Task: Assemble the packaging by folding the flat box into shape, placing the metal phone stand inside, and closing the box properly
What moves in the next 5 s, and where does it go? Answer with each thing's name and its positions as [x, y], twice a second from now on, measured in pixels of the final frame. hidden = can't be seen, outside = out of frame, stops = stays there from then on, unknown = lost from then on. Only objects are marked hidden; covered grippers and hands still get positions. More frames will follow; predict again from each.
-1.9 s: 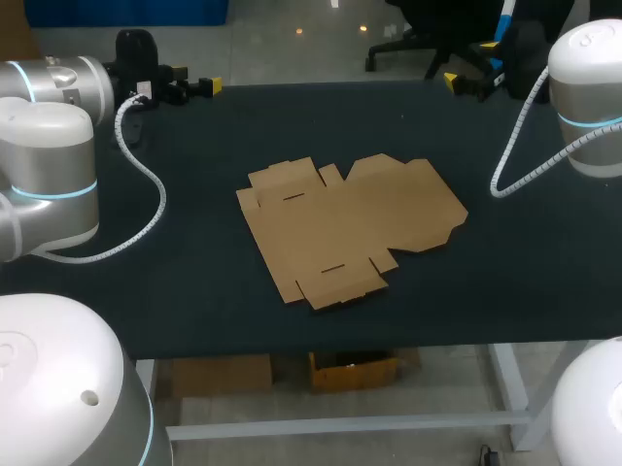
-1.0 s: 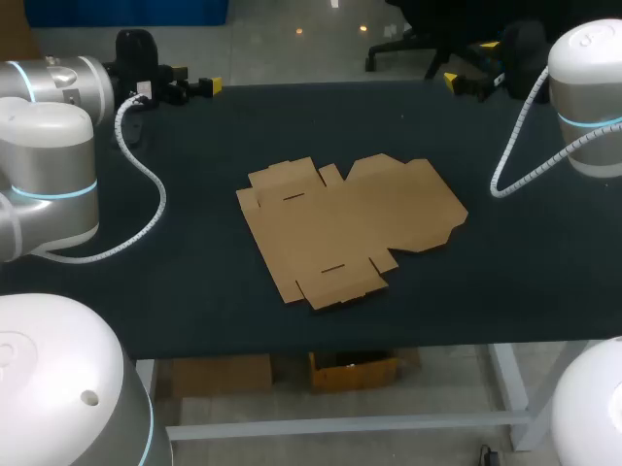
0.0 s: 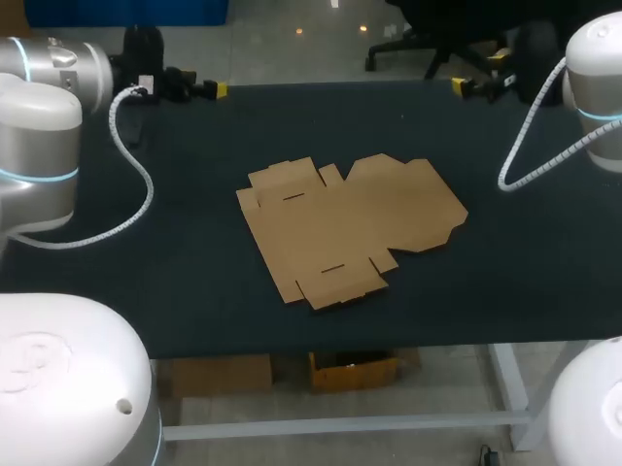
robot's left gripper: [203, 82] [213, 98] [221, 105] [222, 104] [221, 112] [224, 125] [226, 135] [228, 139] [236, 145] [247, 150] [248, 163]
robot's right gripper: [479, 74] [485, 99] [493, 111] [485, 106] [490, 117] [498, 138] [504, 157] [506, 179] [511, 182] stops

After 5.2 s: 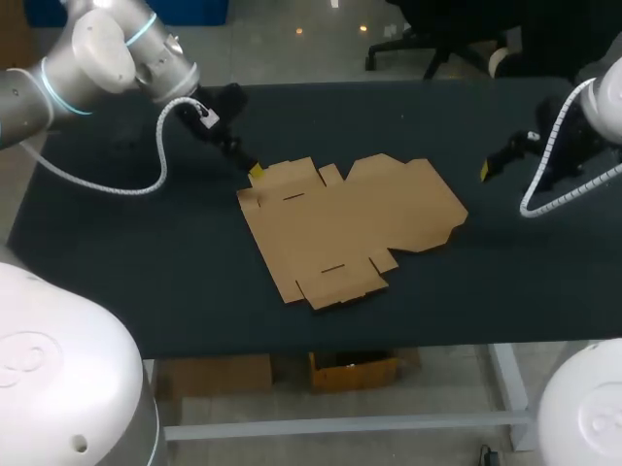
flat brown cardboard box: [346, 224] [346, 224] [346, 224] [345, 223] [344, 220] [342, 212] [339, 204] [337, 196] [336, 193] [335, 193] [334, 207]
robot's left gripper: [249, 165] [252, 164] [259, 170] [261, 175] [263, 170] [257, 166] [250, 166] [245, 168] [244, 170] [243, 172] [240, 195]
robot's right gripper: [511, 182] [511, 182] [511, 182] [511, 182] [510, 182] [511, 181] [516, 186] [517, 196] [519, 198] [516, 201] [523, 207]

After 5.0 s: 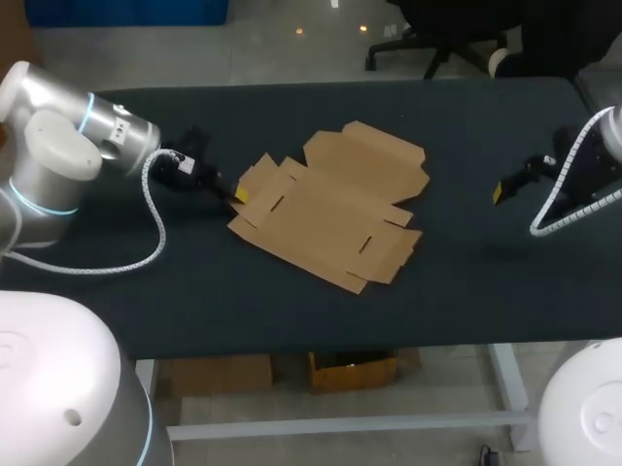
robot's left gripper: [240, 195] [235, 200] [223, 180] [235, 179] [242, 187] [249, 191] [242, 196] [240, 206] [239, 210] [234, 206] [231, 189]
robot's right gripper: [523, 207] [522, 209] [519, 212] [516, 216] [515, 220] stops

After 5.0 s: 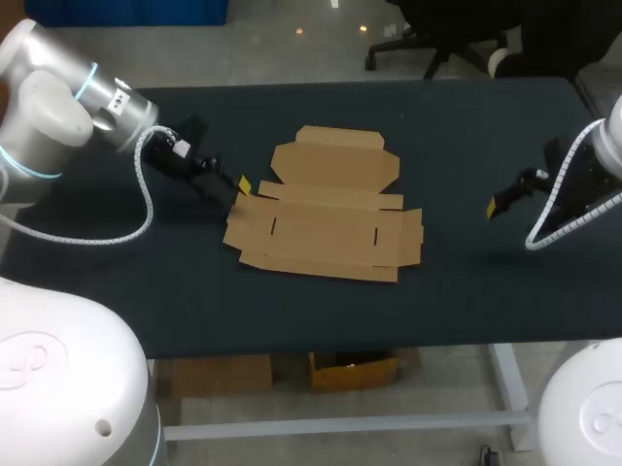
flat brown cardboard box: [328, 208] [328, 208] [328, 208] [328, 214] [328, 218] [328, 218] [329, 218] [333, 222] [335, 227] [336, 230] [336, 233]
robot's left gripper: [231, 189] [238, 198] [243, 200] [241, 209] [241, 213] [241, 215] [241, 215] [244, 224] [248, 232] stops
robot's right gripper: [516, 221] [515, 219] [515, 223] [515, 225] [514, 225] [516, 226] [506, 227] [503, 229] stops

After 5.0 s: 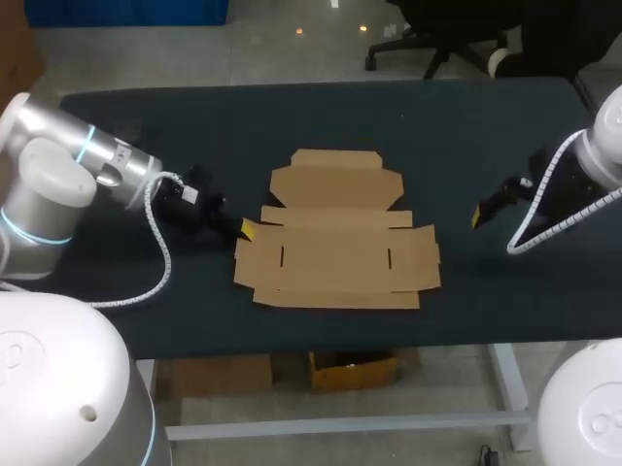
robot's left gripper: [246, 233] [245, 234] [247, 237] [241, 227] [221, 207] [211, 198] [205, 195] [205, 198] [211, 195] [212, 193] [219, 191]
robot's right gripper: [501, 232] [501, 232] [501, 232] [502, 232] [503, 225] [500, 199] [485, 182] [481, 179] [479, 178] [479, 179] [471, 187]

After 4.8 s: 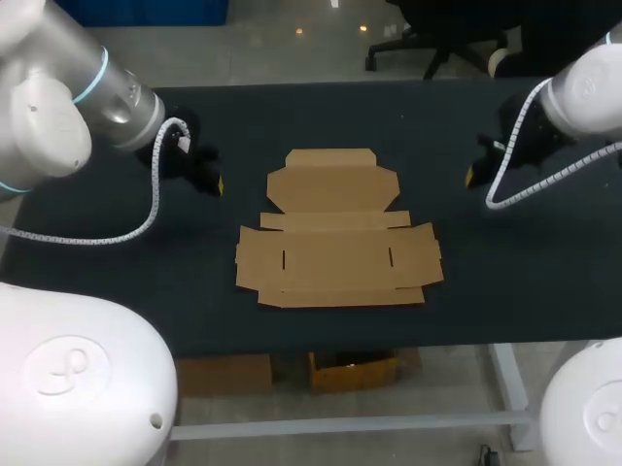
robot's left gripper: [217, 187] [227, 198] [237, 197] [237, 198] [237, 199] [240, 203] [245, 205] [247, 208] [249, 212] stops
robot's right gripper: [475, 182] [465, 192] [456, 196] [454, 199] [453, 202] [445, 206] [437, 210] [432, 211] [429, 212] [425, 213] [422, 215]

